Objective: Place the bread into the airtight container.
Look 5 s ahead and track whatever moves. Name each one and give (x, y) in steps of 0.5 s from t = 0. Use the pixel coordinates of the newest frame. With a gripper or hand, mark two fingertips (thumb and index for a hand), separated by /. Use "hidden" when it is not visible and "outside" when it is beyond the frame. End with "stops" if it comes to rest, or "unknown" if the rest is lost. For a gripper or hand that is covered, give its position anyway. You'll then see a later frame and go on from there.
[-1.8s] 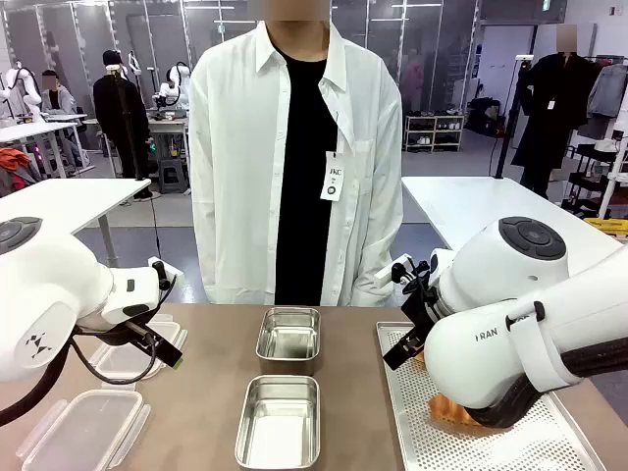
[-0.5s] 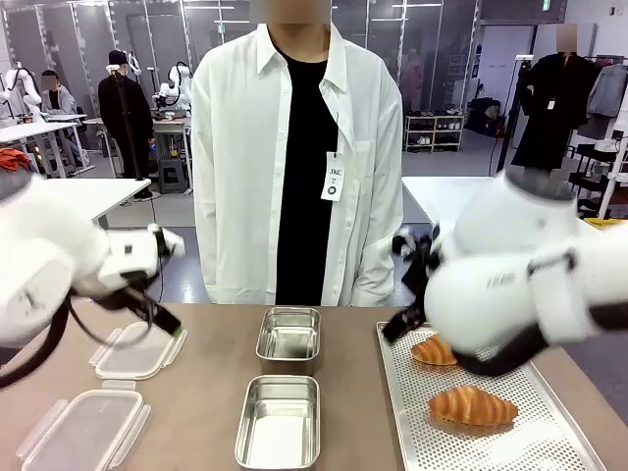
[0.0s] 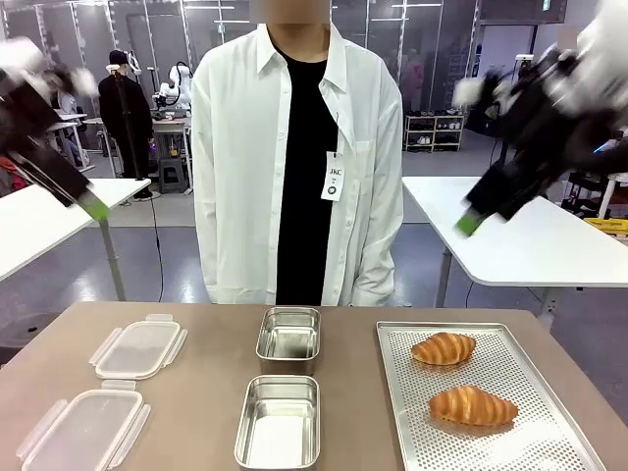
robot's left gripper: (101, 216)/(77, 204) outside outside stops
robot's right gripper: (507, 215)/(470, 227) outside outside outside (583, 210)/(621, 255) (514, 305)/(536, 348) (504, 333)/(522, 374) (503, 332)/(522, 373) (479, 356)/(495, 397) (474, 374)/(486, 413) (473, 380)/(481, 416)

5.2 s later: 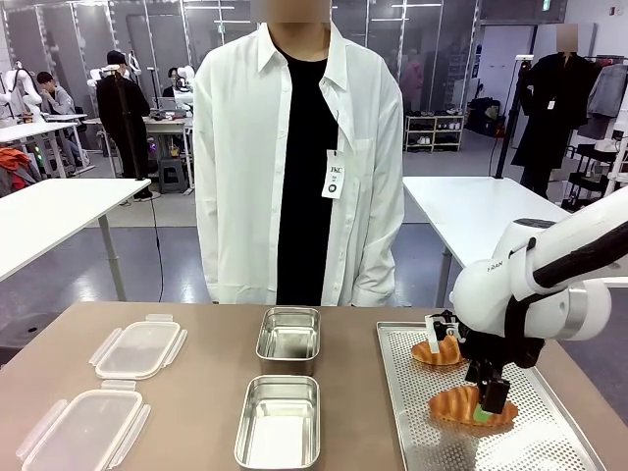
large croissant: (473, 406) (473, 406) (469, 388) (465, 369) (418, 364) (325, 389) (301, 395) (297, 394) (295, 396) (292, 399) (289, 412)
robot's right gripper: (472, 384)/(479, 419) (471, 398)/(477, 425) (468, 404)/(471, 417) (465, 376)/(469, 389) (423, 369)/(424, 382) (326, 395)/(322, 410) (305, 400)/(299, 415) (305, 400)/(299, 415) (302, 395)/(290, 406) (296, 403)/(276, 406) (299, 422)/(280, 421)

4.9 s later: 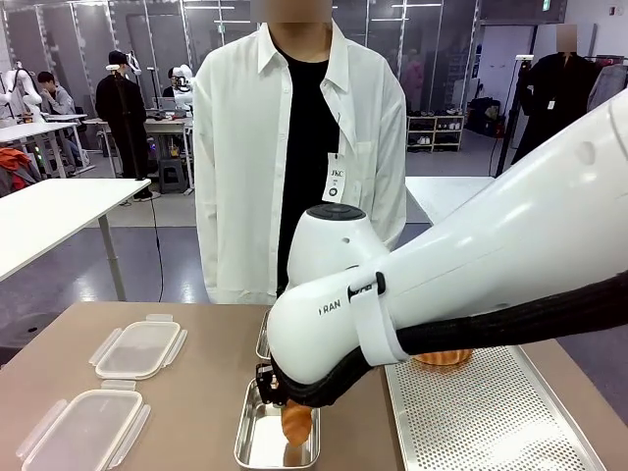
large croissant: (290, 409) (282, 424) (276, 421) (277, 432) stops
hand on the left: outside outside outside outside outside outside outside outside outside (201, 301)/(197, 309) (173, 357)/(157, 366)
hand on the right: outside outside outside outside outside outside outside outside outside (336, 272)/(328, 289) (312, 309)/(304, 330)
robot's right gripper: (302, 419)/(283, 418) (301, 428)/(263, 426) (303, 420)/(250, 417) (303, 418)/(250, 415) (303, 419)/(250, 415) (303, 419)/(250, 415) (303, 419)/(250, 415) (305, 394)/(250, 392) (391, 303)/(334, 309) (543, 194)/(496, 199) outside/(593, 191)

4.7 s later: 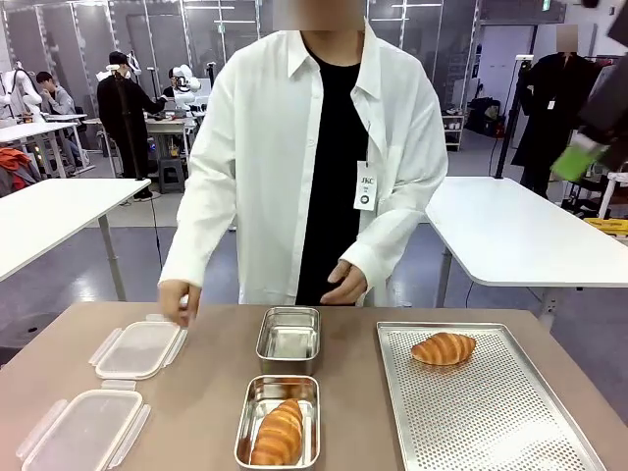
large clear plastic lid: (83, 433) (80, 433) (119, 430) (219, 422) (279, 417) stops
hand on the left: (191, 319)/(184, 326) (161, 383)/(139, 393) (165, 415)/(135, 430) (218, 401)/(192, 420) (253, 399)/(232, 422) (261, 414)/(247, 441) (269, 429)/(263, 460) (256, 406)/(248, 435) (232, 329)/(222, 347) (231, 295)/(229, 304) (241, 306)/(236, 317)
hand on the right: (330, 280)/(321, 300) (300, 329)/(293, 351) (288, 366)/(288, 390) (305, 384)/(318, 412) (310, 394)/(328, 423) (296, 393)/(308, 419) (282, 392)/(288, 415) (277, 366)/(274, 393) (344, 302)/(337, 327) (414, 266)/(411, 275) (362, 283)/(363, 294)
robot's right gripper: (598, 171)/(555, 176) (597, 217)/(559, 225) (497, 307)/(467, 310) (611, 245)/(594, 223) outside outside outside stops

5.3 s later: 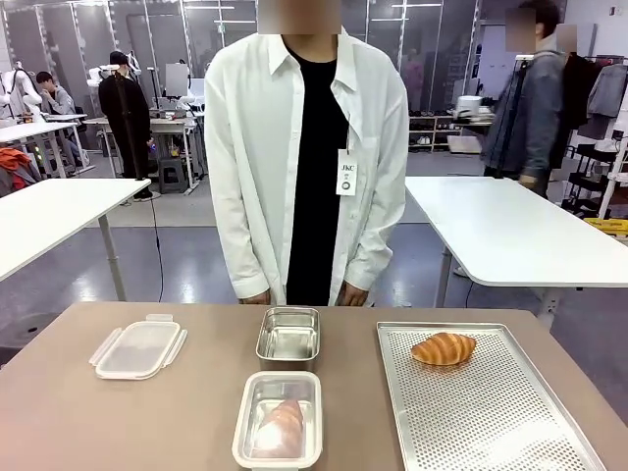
hand on the left: (268, 307)/(262, 319) (247, 306)/(244, 317) (280, 307)/(273, 318) (262, 307)/(256, 318) (240, 307)/(234, 319) (229, 310)/(224, 320) (221, 312)/(216, 322) (222, 312)/(217, 322) stops
hand on the right: (339, 303)/(341, 315) (382, 308)/(384, 319) (383, 311)/(385, 322) (378, 309)/(381, 320) (355, 309)/(358, 320) (349, 309)/(352, 320) stops
robot's right gripper: outside (623, 270)/(626, 297) (530, 314)/(556, 361) (524, 316)/(549, 362) (511, 326)/(537, 370) (464, 324)/(483, 361) (442, 316)/(457, 347) (442, 321)/(456, 350) (442, 330)/(455, 357) (440, 332)/(453, 358) (442, 341)/(453, 364)

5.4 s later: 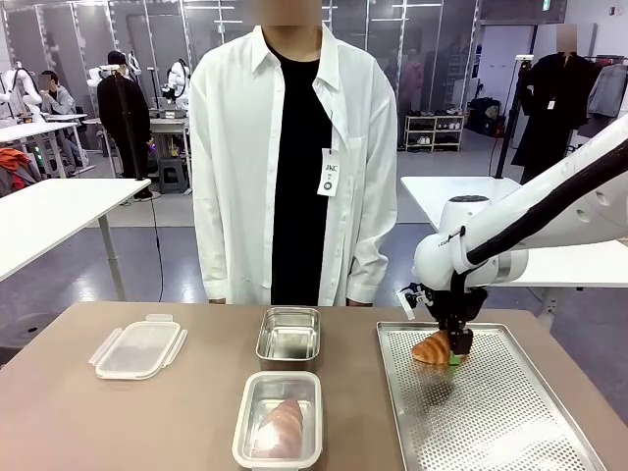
small croissant: (443, 348) (426, 329) (410, 309) (344, 313) (303, 318) (297, 319) (303, 312) (306, 302) (298, 303) (293, 318) (290, 330)
robot's right gripper: (446, 349)/(452, 362) (444, 332)/(449, 342) (423, 312)/(425, 322) (344, 322)/(341, 332) (305, 325)/(300, 335) (304, 325)/(300, 335) (312, 323)/(304, 332) (312, 309)/(297, 312) (303, 308)/(287, 305) (298, 335)/(280, 331) (301, 333)/(271, 327)

